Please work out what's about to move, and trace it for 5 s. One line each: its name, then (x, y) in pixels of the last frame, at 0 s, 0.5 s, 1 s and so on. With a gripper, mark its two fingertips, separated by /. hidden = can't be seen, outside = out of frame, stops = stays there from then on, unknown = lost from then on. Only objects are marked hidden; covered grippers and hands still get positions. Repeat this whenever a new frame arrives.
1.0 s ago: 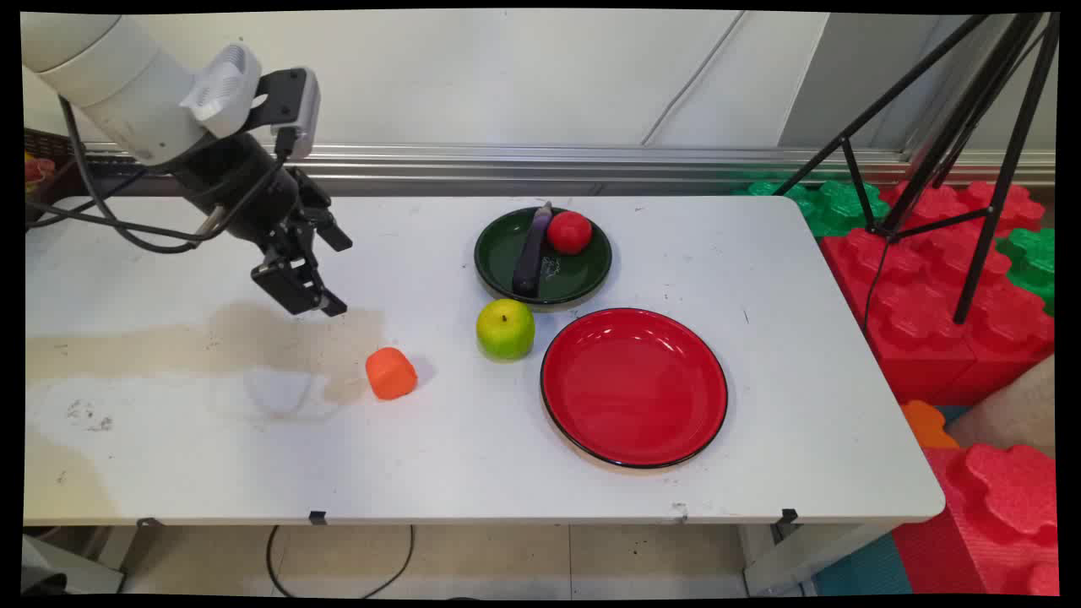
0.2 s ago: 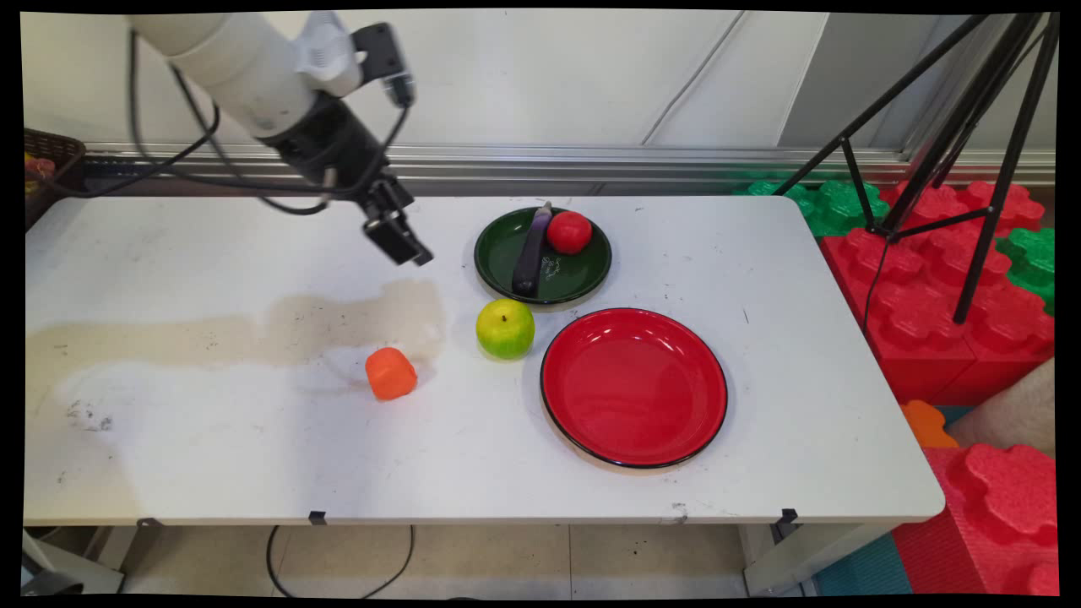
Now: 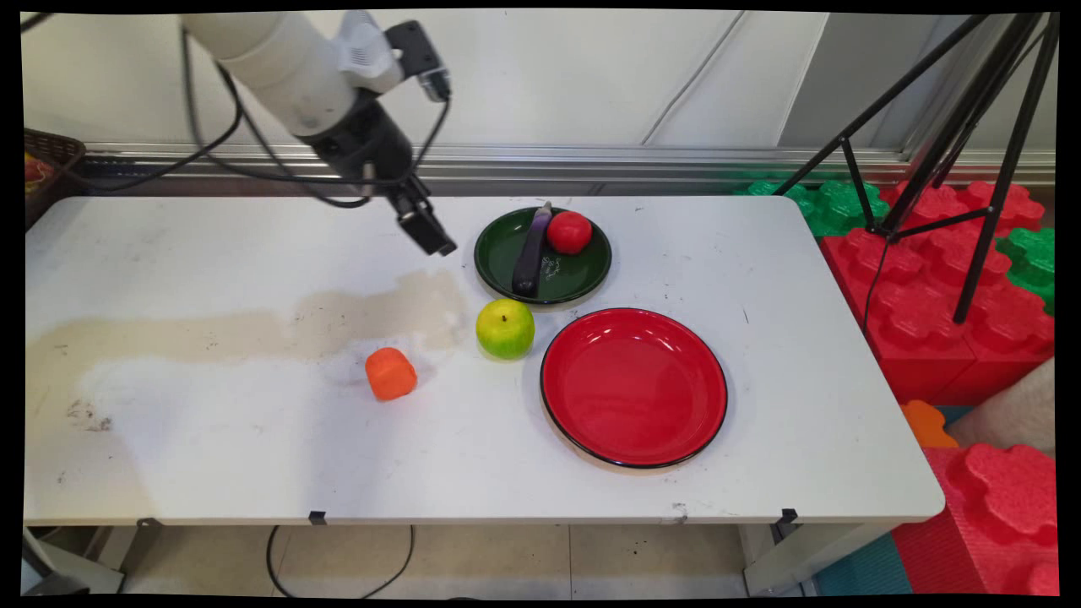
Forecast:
purple eggplant: (530, 253) (530, 253) (530, 253) (530, 253) (532, 253) (537, 252) (537, 230) (541, 197) (562, 186) (590, 219) (601, 267)
red tomato: (569, 233) (569, 233) (569, 233) (569, 233) (573, 237) (582, 246) stops
black robot gripper: (426, 206)/(448, 252) (465, 215)/(494, 240) (495, 228)/(529, 250) (510, 246)/(550, 263) (516, 255)/(554, 269) (523, 255)/(551, 267) (524, 234)/(551, 247) (529, 200)/(555, 215) (549, 188)/(571, 209) (573, 217)/(589, 243) (582, 263)/(592, 292)

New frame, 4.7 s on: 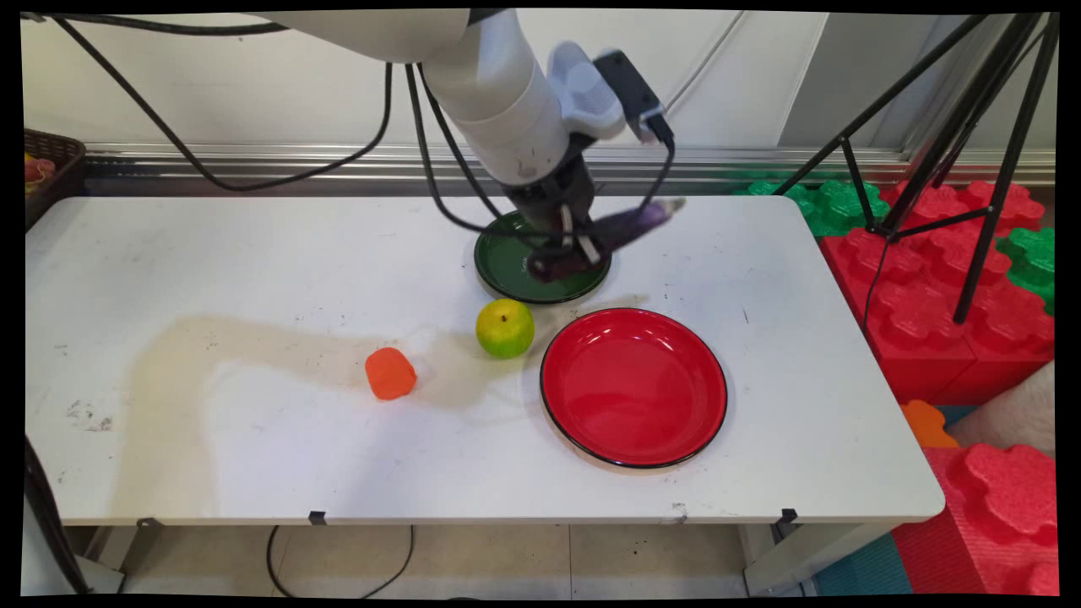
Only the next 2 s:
purple eggplant: (601, 240) (601, 290) (605, 308) (610, 323) (613, 334)
black robot gripper: (581, 236)/(595, 265) (583, 285)/(590, 316) (587, 301)/(592, 331) (591, 313)/(596, 344) (595, 323)/(598, 353)

